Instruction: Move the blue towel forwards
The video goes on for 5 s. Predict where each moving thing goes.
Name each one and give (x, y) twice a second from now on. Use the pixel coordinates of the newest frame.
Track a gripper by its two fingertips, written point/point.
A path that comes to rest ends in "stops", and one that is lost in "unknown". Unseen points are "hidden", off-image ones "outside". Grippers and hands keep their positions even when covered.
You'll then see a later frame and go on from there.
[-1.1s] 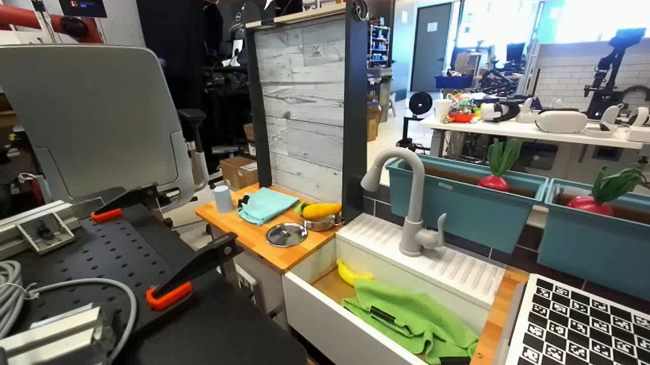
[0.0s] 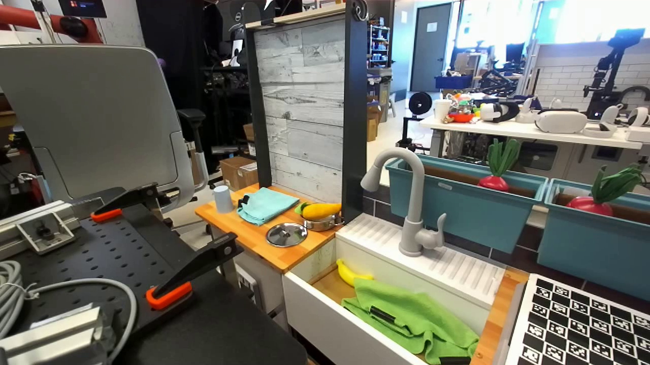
blue towel: (266, 205) (266, 205) (266, 205) (266, 205) (266, 205) (266, 205) (266, 205) (266, 205) (265, 206) (261, 210) (256, 215)
gripper: outside (172, 60)/(161, 50) (207, 137)/(199, 121) (238, 177)/(232, 159) (265, 200)/(260, 183) (271, 201)/(266, 186) (270, 203)/(265, 189) (269, 209)/(264, 196) (268, 210)/(263, 198) (266, 214)/(259, 203) (260, 225)/(253, 214)

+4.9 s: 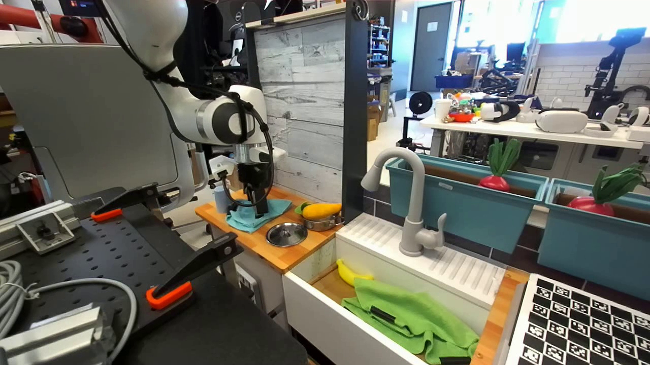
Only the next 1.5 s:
blue towel: (257, 214) (250, 221) stops
gripper: (260, 224)/(253, 213) (253, 230)/(247, 218) (252, 227)/(245, 214) (253, 213)/(246, 200)

